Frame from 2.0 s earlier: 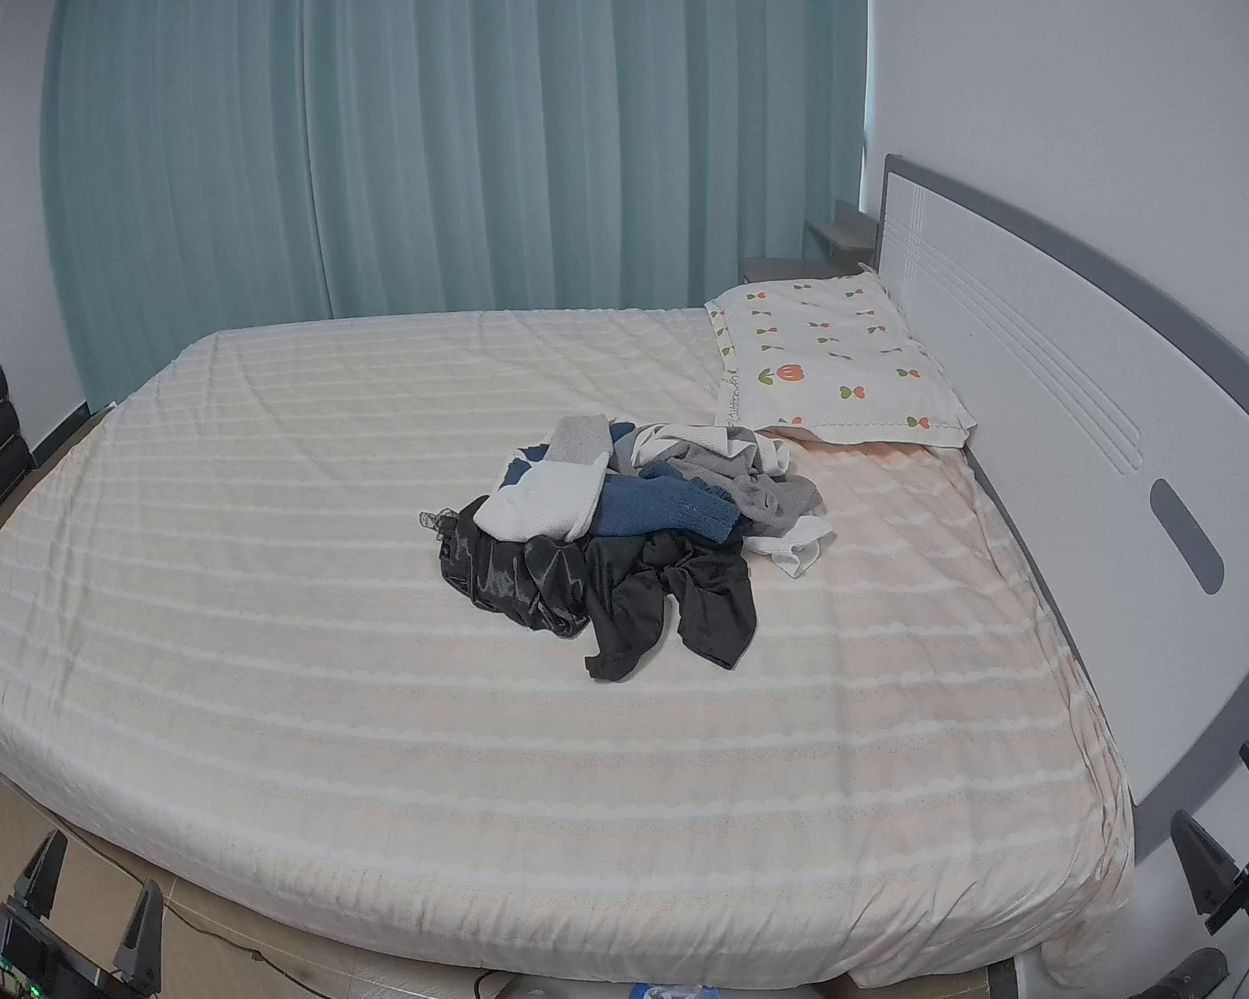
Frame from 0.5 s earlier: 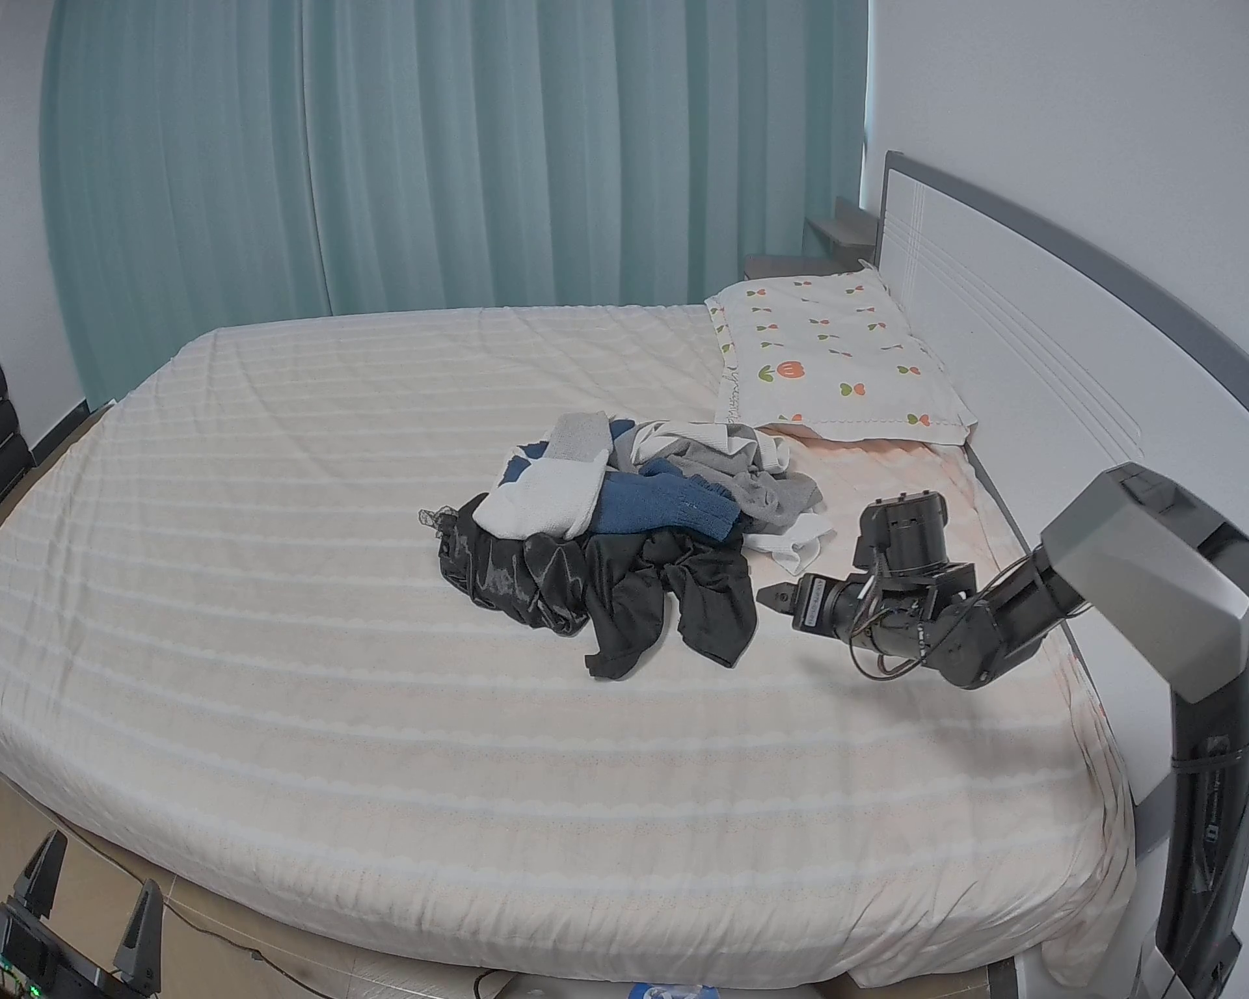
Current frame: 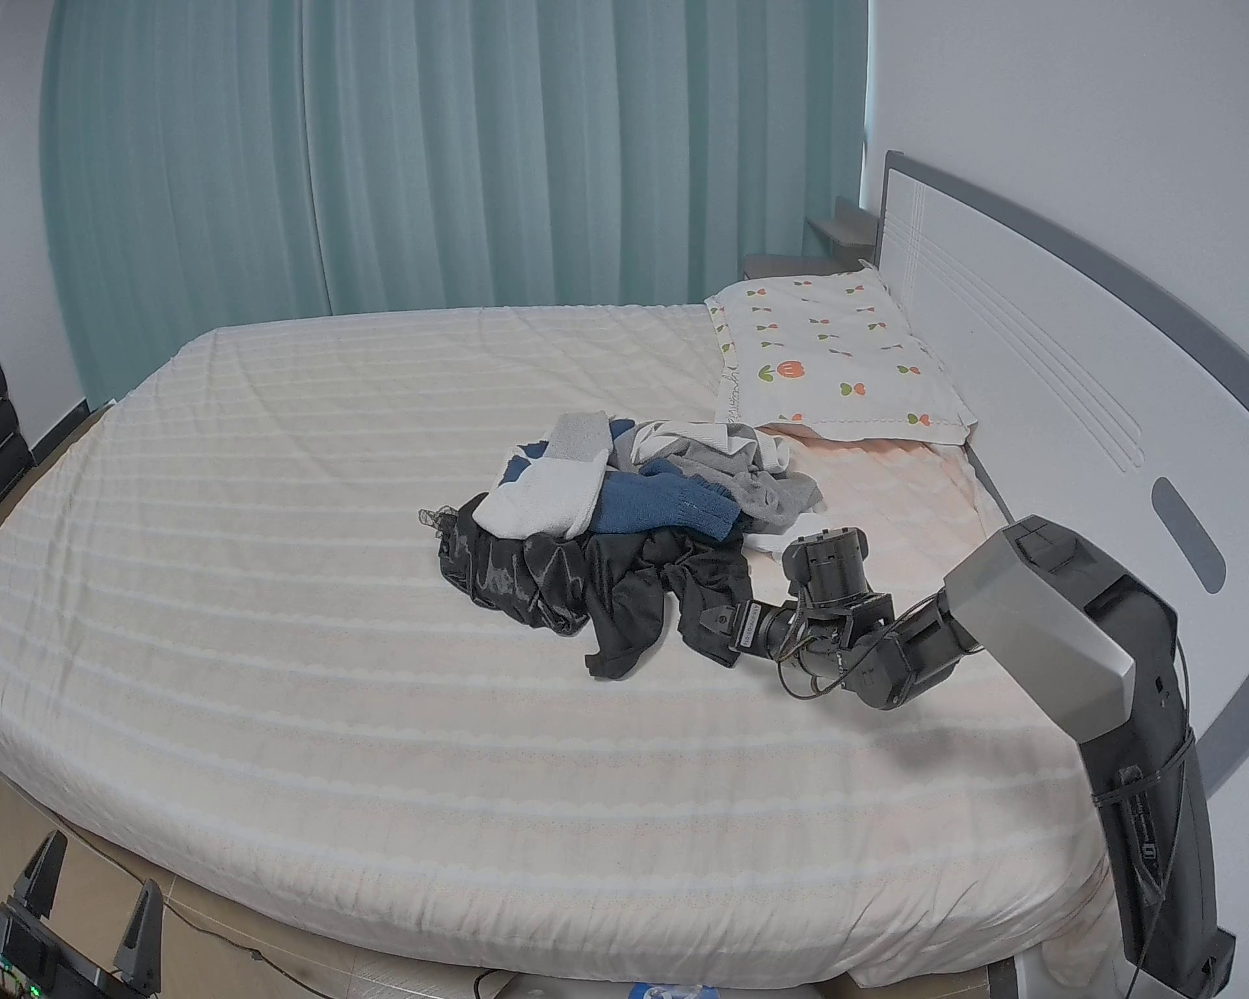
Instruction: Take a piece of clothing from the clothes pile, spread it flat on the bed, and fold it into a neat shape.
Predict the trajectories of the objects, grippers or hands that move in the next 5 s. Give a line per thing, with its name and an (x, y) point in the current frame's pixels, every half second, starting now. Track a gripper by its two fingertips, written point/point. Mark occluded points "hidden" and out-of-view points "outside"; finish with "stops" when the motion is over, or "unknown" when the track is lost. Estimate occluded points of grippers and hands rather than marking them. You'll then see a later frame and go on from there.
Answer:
black T-shirt: (667, 589) (667, 589) (667, 589) (664, 593) (676, 601) (692, 611) (708, 620) stops
robot's left gripper: (62, 834)/(152, 883) (62, 834)/(152, 883) (62, 834)/(152, 883) (62, 834)/(152, 883) (61, 833)/(151, 882) (31, 768)/(107, 816) (152, 694)/(234, 706) (348, 657)/(441, 636) (525, 667)/(608, 640) (563, 666)/(642, 641) (602, 654)/(613, 650)
robot's right gripper: (710, 608)/(781, 629) (685, 602)/(755, 626) (717, 619)/(722, 621) (743, 653)/(747, 654) (789, 695)/(794, 696) (817, 710)/(822, 711) (833, 716)/(838, 718) (845, 718)/(849, 720) (862, 717)/(866, 719) stops

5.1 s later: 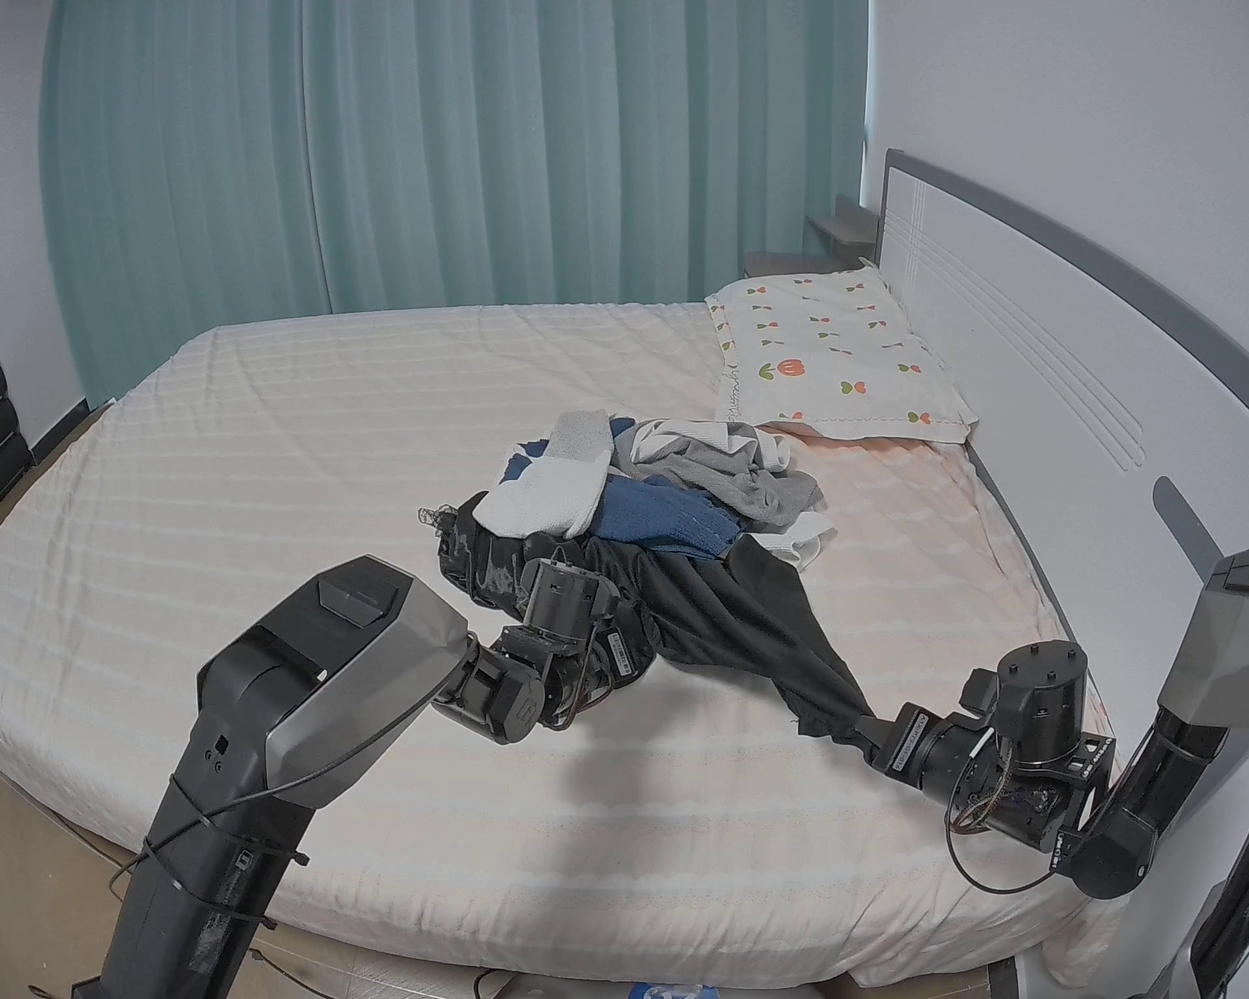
black T-shirt: (718, 618) (706, 607) (687, 614) (669, 654) (659, 663) (653, 660) (657, 654) (663, 654) (675, 650) (688, 648) (699, 654)
robot's left gripper: (600, 655)/(605, 654) (570, 641)/(575, 639) (462, 590)/(466, 586) (435, 661)/(438, 657) (429, 667)/(433, 662) (408, 629)/(411, 624) (381, 603)/(384, 598) (375, 594)/(378, 588) (362, 579)/(364, 574) (357, 575)/(360, 569) (348, 567)/(350, 562)
robot's right gripper: (865, 715)/(869, 717) (869, 638)/(873, 640) (902, 493)/(905, 496) (889, 560)/(893, 563) (890, 561)/(893, 564) (887, 544)/(890, 546) (870, 520)/(874, 522) (795, 513)/(799, 514) (794, 500)/(798, 501) (805, 486)/(809, 487) (808, 470)/(812, 472)

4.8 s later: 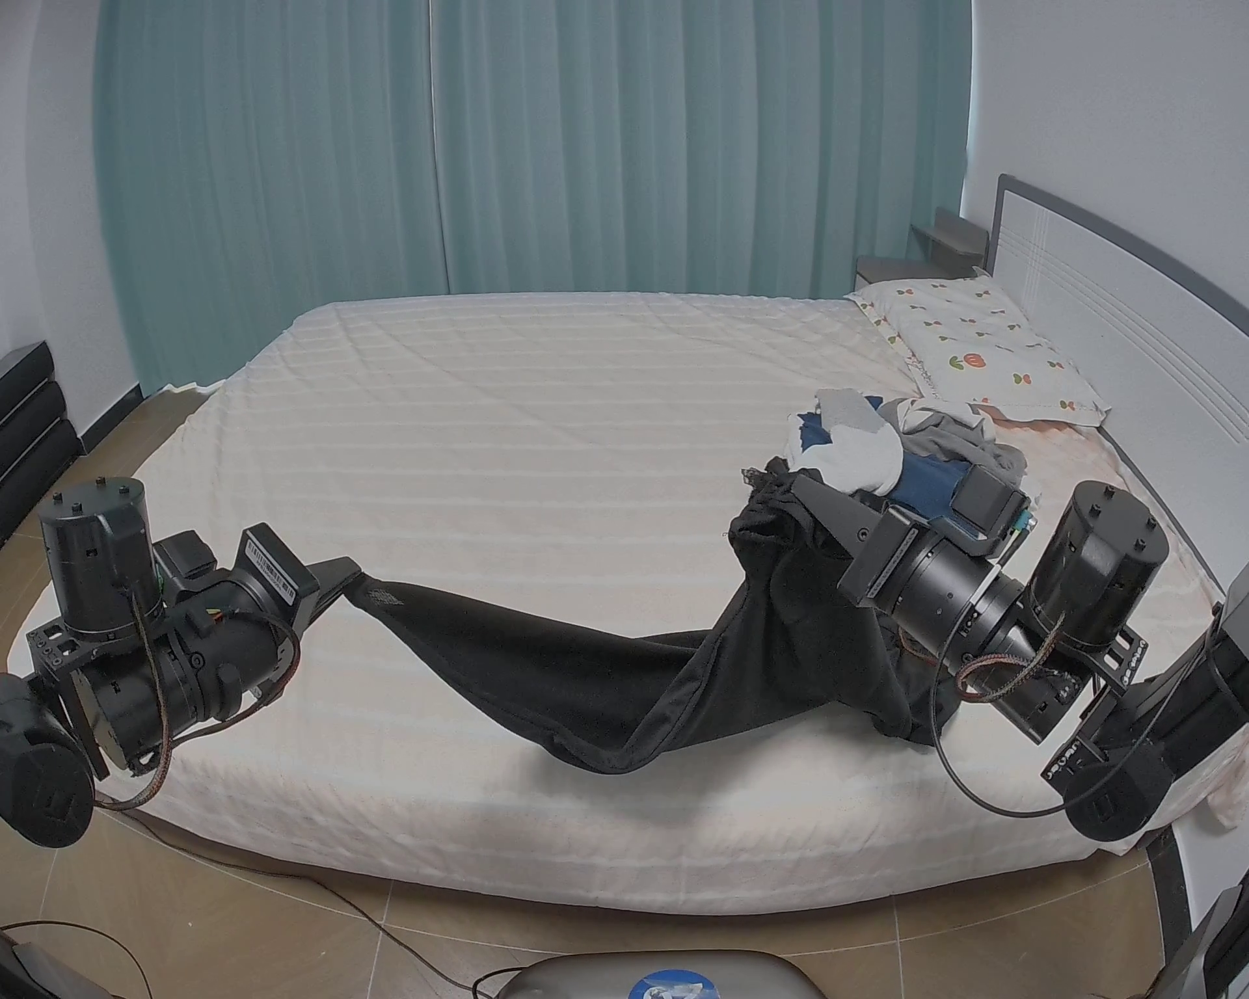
black T-shirt: (695, 648) (705, 664) (716, 679) (725, 668) (732, 615) (706, 595) (692, 601) (692, 642) (688, 673) (680, 702) (673, 726)
robot's left gripper: (353, 571)/(355, 566) (346, 566)/(348, 561) (339, 600)/(342, 594) (346, 648)/(349, 642) (307, 439)/(309, 432) (376, 406)/(379, 400) (406, 410)/(408, 405) (442, 433)/(445, 429) (457, 446)/(460, 442) (449, 496)/(482, 433) (430, 552)/(471, 482)
robot's right gripper: (807, 475)/(811, 477) (815, 471)/(819, 473) (859, 520)/(863, 522) (949, 490)/(951, 492) (1076, 157)/(1076, 164) (904, 177)/(907, 182) (865, 208)/(869, 212) (844, 280)/(848, 283) (841, 317)/(845, 320) (806, 380)/(865, 413) (826, 518)/(890, 542)

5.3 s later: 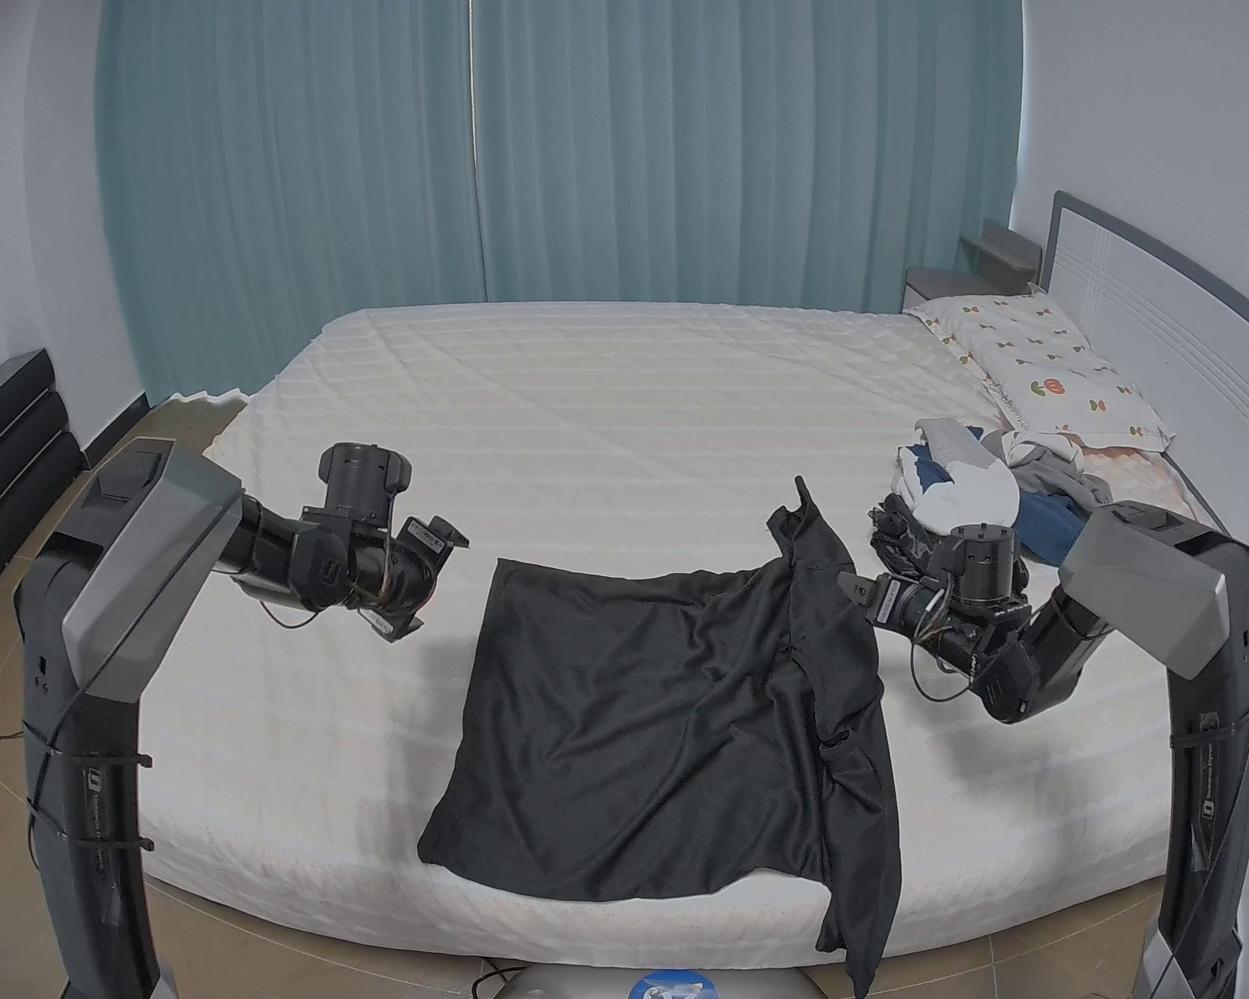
black T-shirt: (673, 726) (673, 747) (669, 761) (664, 774) (663, 777) (663, 775) (664, 768) (666, 757) (667, 746) stops
robot's left gripper: (422, 618)/(466, 545) (434, 628)/(471, 548) (443, 629)/(480, 550) (446, 646)/(482, 569) (445, 653)/(481, 576) (445, 657)/(481, 579) (438, 676)/(474, 598) stops
robot's right gripper: (847, 570)/(912, 591) (860, 622)/(928, 641) (811, 664)/(884, 675) (797, 685)/(873, 689) (808, 695)/(832, 695) (862, 690)/(868, 691) (799, 723)/(878, 719) (830, 743)/(855, 740) (904, 699)/(908, 700) (865, 693)/(935, 697) (798, 730)/(874, 721)

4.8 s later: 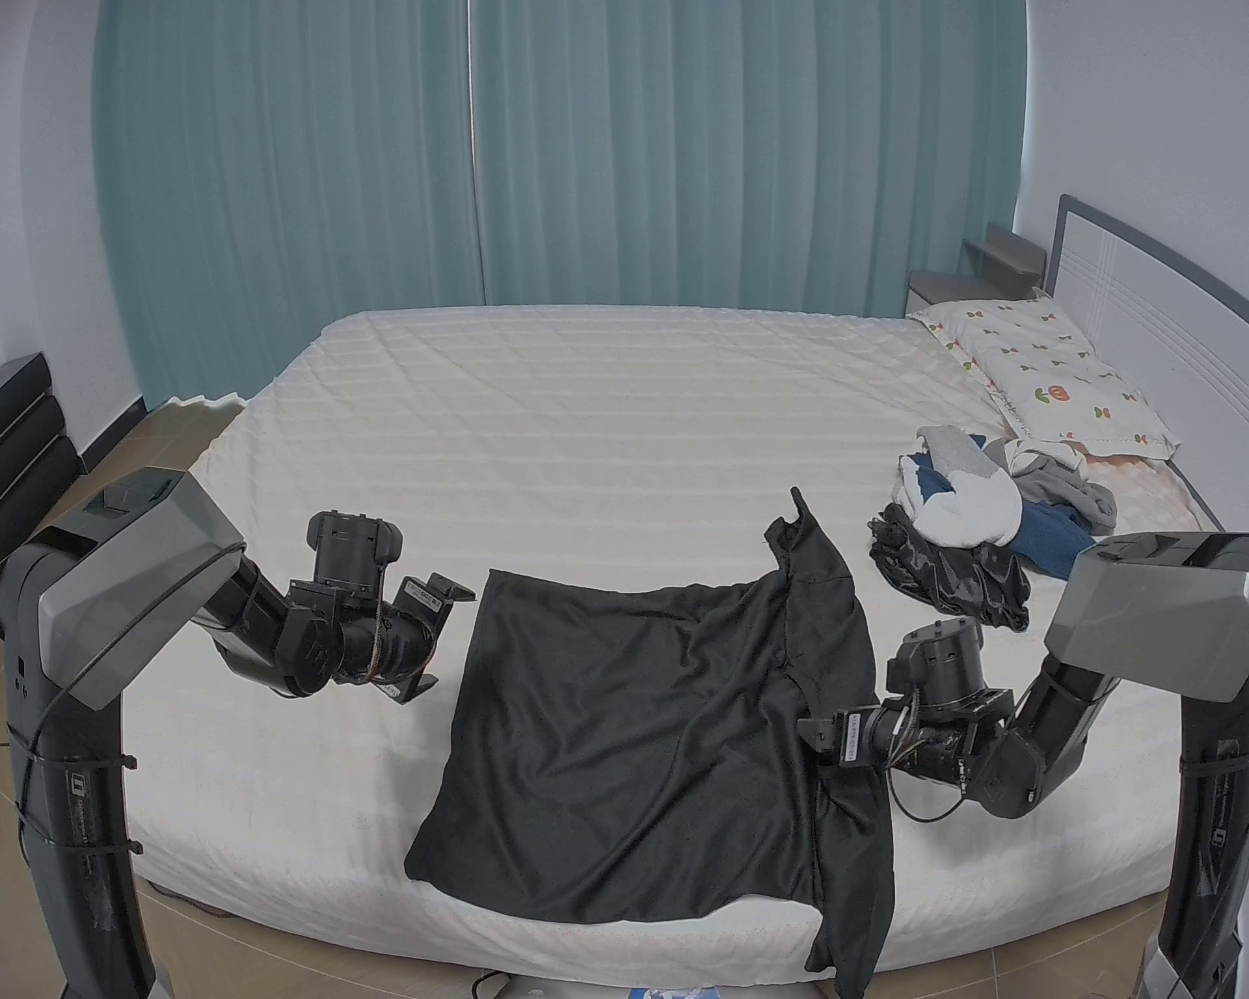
black T-shirt: (667, 743) (667, 743) (679, 741) (710, 734) (710, 734) (710, 734) (711, 732) (716, 726) stops
robot's left gripper: (437, 675)/(473, 597) (437, 674)/(474, 596) (437, 675)/(473, 596) (437, 675)/(473, 597) (437, 687)/(481, 614) (441, 696)/(488, 625) (441, 695)/(489, 624) (441, 695)/(489, 625) (438, 713)/(495, 650) (431, 784)/(496, 726) (433, 823)/(516, 787)
robot's right gripper: (807, 714)/(887, 710) (844, 716)/(850, 715) (929, 679)/(932, 680) (982, 659)/(987, 661) (952, 645)/(1007, 671) (857, 674)/(924, 687) (899, 684)/(903, 684) (944, 664)/(950, 665) (919, 663)/(976, 688) (936, 662)/(990, 697) (927, 677)/(981, 710)

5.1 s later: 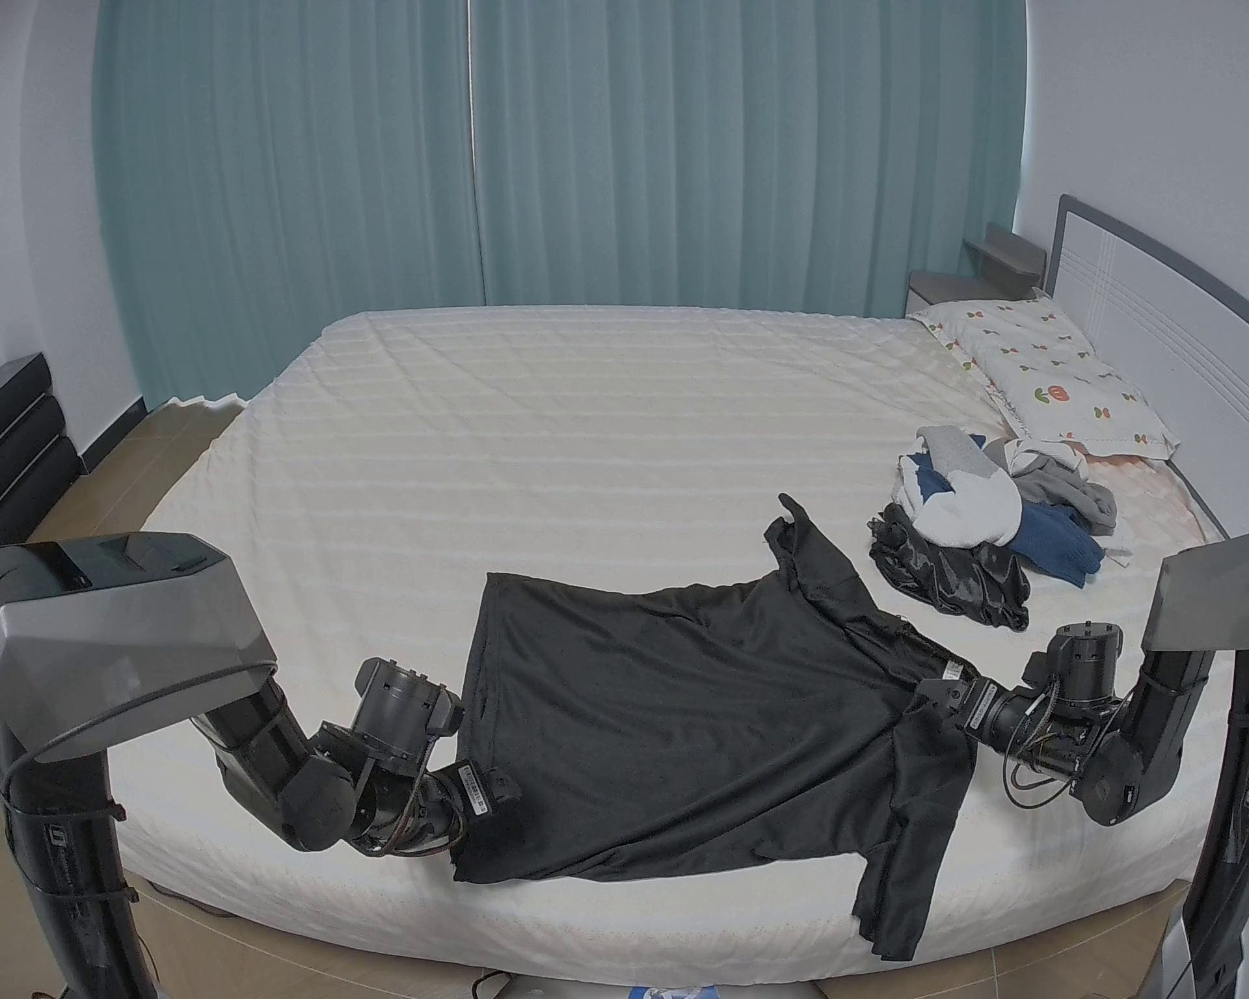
black T-shirt: (718, 724) (718, 724) (716, 724) (696, 732) (693, 732) (698, 728) (707, 721) (708, 720) (708, 721) (706, 730) (701, 749)
robot's left gripper: (431, 825)/(516, 791) (451, 828)/(527, 801) (453, 823)/(458, 822) (389, 817)/(394, 816) (390, 812)/(395, 810) (390, 816)/(395, 815) (391, 818)/(396, 817) (392, 818)/(396, 817) (392, 817)/(396, 816) (379, 836)/(384, 836) (359, 869)/(364, 869)
robot's right gripper: (925, 679)/(979, 713) (917, 675)/(965, 713) (917, 696)/(966, 734) (913, 740)/(965, 770) (916, 760)/(933, 769) (970, 747)/(973, 748) (997, 715)/(1001, 717) (948, 743)/(997, 769) (928, 810)/(969, 817) (975, 828)/(978, 828) (999, 845)/(1002, 845)

